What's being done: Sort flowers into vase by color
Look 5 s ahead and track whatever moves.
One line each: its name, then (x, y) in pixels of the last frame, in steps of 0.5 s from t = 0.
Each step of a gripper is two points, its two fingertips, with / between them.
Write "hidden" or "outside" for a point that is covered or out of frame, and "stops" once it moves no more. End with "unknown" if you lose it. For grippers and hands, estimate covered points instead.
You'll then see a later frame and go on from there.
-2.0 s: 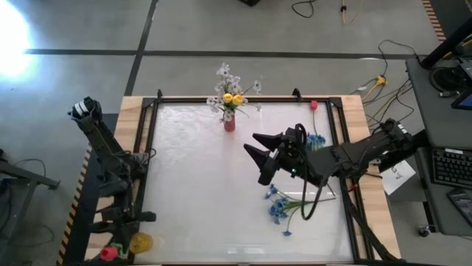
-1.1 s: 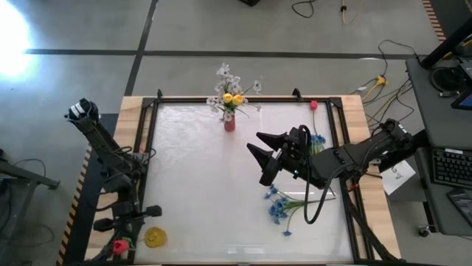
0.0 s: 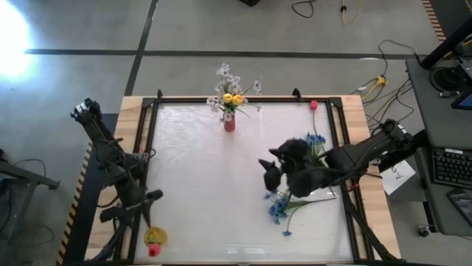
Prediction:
blue flower bunch: (289, 206) (289, 206) (285, 204) (280, 202) (247, 185) (220, 172) (216, 172) (217, 172) (217, 168) (216, 167) (200, 173)
robot's left gripper: (148, 229)/(137, 234) (164, 206)/(158, 212) (170, 196)/(166, 202) (178, 186)/(176, 192) (178, 175)/(176, 183) (188, 171)/(186, 183) (214, 171)/(214, 182) (221, 181)/(220, 192) (223, 176)/(221, 188) (227, 176)/(226, 181) (212, 180)/(212, 180)
robot's right gripper: (258, 159)/(267, 150) (299, 209)/(303, 197) (301, 213)/(302, 201) (295, 210)/(295, 205) (258, 197)/(258, 196) (222, 177)/(222, 177) (218, 185)/(218, 185) (219, 184)/(219, 184) (221, 181)/(221, 181) (221, 183)/(221, 183) (226, 188)/(227, 178)

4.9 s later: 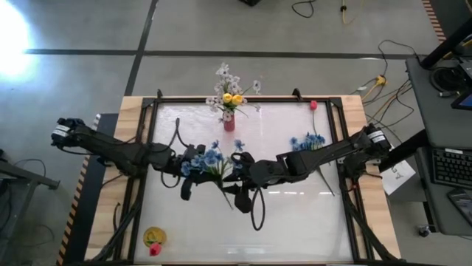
blue flower bunch: (212, 167) (167, 190) (137, 212) (135, 224) (139, 231) (130, 235) (131, 226) (131, 221) stops
robot's left gripper: (221, 178)/(221, 178) (174, 197)/(174, 197) (143, 217)/(143, 217) (144, 227)/(144, 227) (146, 232)/(145, 233) (135, 230)/(127, 240) (112, 219)/(104, 227) (139, 156)/(132, 163) (157, 161)/(156, 167) (177, 166)/(178, 171) (196, 145)/(197, 150)
robot's right gripper: (222, 187)/(223, 180) (235, 175)/(240, 162) (234, 165)/(241, 154) (234, 162)/(242, 151) (234, 162)/(242, 152) (236, 166)/(245, 152) (244, 164)/(255, 151) (259, 166)/(270, 154) (291, 160)/(303, 152) (307, 155)/(316, 152) (304, 157)/(308, 155)

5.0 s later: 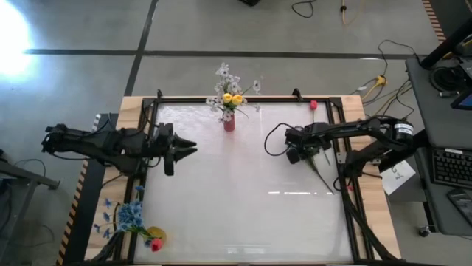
blue flower bunch: (308, 154) (273, 150) (237, 142) (222, 146) (208, 154) (172, 180) (147, 211) (145, 222) (151, 221) (159, 219) (159, 219)
robot's left gripper: (197, 146)/(197, 150) (203, 150)/(203, 154) (222, 153)/(221, 163) (237, 155)/(237, 164) (229, 158)/(229, 158) (174, 195)/(174, 195) (146, 228)/(146, 228) (150, 232)/(149, 233) (149, 212)/(138, 223) (162, 172)/(156, 187) (209, 137)/(210, 148)
robot's right gripper: (304, 155)/(307, 154) (273, 152)/(273, 151) (233, 143)/(233, 143) (224, 153)/(225, 153) (229, 147)/(231, 139) (248, 137)/(255, 127) (252, 136)/(260, 130) (252, 136)/(260, 130) (254, 150)/(261, 143) (278, 155)/(287, 150) (303, 153)/(313, 150)

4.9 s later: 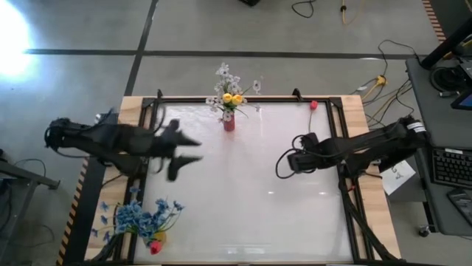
red tulip: (311, 131) (311, 131) (306, 130) (301, 128) (287, 130) (267, 135) (257, 138) (245, 153) (207, 177) (155, 185) (111, 194)
robot's left gripper: (200, 146)/(201, 159) (227, 127)/(231, 136) (228, 130)/(233, 138) (234, 133)/(237, 141) (245, 136)/(249, 146) (266, 142)/(268, 149) (271, 144)/(271, 146) (257, 163)/(257, 163) (202, 207)/(202, 207) (151, 212)/(151, 212) (119, 216)/(119, 216)
robot's right gripper: (298, 154)/(308, 151) (307, 156)/(316, 154) (308, 150)/(313, 149) (309, 150)/(309, 150) (296, 152)/(296, 152) (284, 162)/(284, 162) (281, 160)/(281, 159) (287, 160)/(287, 152) (288, 145)/(290, 135) (280, 134)/(285, 126) (276, 135)/(282, 129)

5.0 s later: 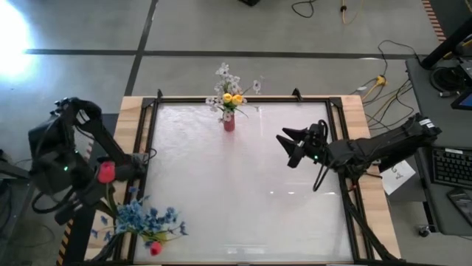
blue flower bunch: (160, 225) (160, 223) (160, 225) (161, 224) (160, 225) (161, 224) (161, 224) (160, 222) (157, 220) (154, 218) (153, 218)
red tulip: (111, 194) (128, 215) (139, 219) (143, 219) (143, 218) (150, 222) (151, 223) (154, 225) (157, 225) (161, 225) (162, 225)
robot's left gripper: (119, 216)/(119, 216) (133, 226)/(133, 226) (141, 231)/(141, 231) (145, 232)/(144, 232) (145, 221)/(136, 230) (142, 229)/(137, 234) (141, 217)/(139, 219) (149, 180)/(147, 183) (179, 167)/(178, 167) (177, 141)/(177, 141) (180, 147)/(180, 147)
robot's right gripper: (276, 135)/(282, 129) (275, 135)/(281, 130) (275, 135)/(281, 130) (275, 136)/(280, 130) (275, 137)/(280, 131) (275, 138)/(281, 132) (275, 138)/(281, 132) (273, 142)/(278, 136) (275, 144)/(276, 142) (291, 152)/(291, 152) (279, 137)/(279, 137)

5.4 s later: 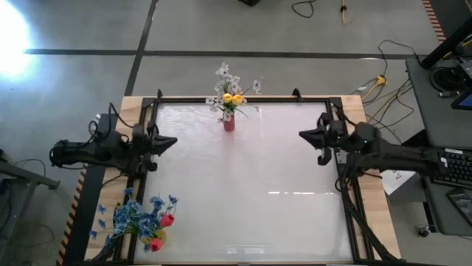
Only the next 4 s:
robot's left gripper: (178, 140)/(178, 140) (187, 146)/(187, 146) (190, 156)/(190, 156) (187, 159)/(187, 159) (187, 160)/(187, 160) (188, 160)/(188, 160) stops
robot's right gripper: (297, 134)/(297, 134) (305, 135)/(305, 135) (298, 143)/(298, 142) (296, 149)/(296, 149) stops

